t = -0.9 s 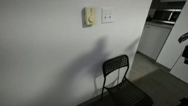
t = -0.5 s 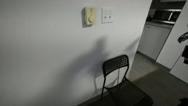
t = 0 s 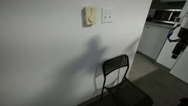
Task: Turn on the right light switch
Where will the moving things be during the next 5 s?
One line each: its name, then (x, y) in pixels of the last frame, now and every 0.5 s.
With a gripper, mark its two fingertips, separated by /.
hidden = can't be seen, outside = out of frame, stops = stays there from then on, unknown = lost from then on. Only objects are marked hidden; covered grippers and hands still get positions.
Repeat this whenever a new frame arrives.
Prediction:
gripper: (181, 51)/(174, 58) (160, 44)/(156, 51) (159, 42)/(155, 49) (146, 32)/(141, 40) (135, 26)/(130, 34) (127, 22)/(124, 31) (126, 22)/(123, 31) (120, 17)/(118, 27) (114, 18)/(113, 28) (110, 19)/(110, 28) (110, 20)/(110, 29)

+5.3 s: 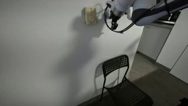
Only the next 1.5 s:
gripper: (110, 19)/(111, 29) (110, 17)/(113, 27) (111, 16)/(114, 26) (115, 11)/(117, 22)

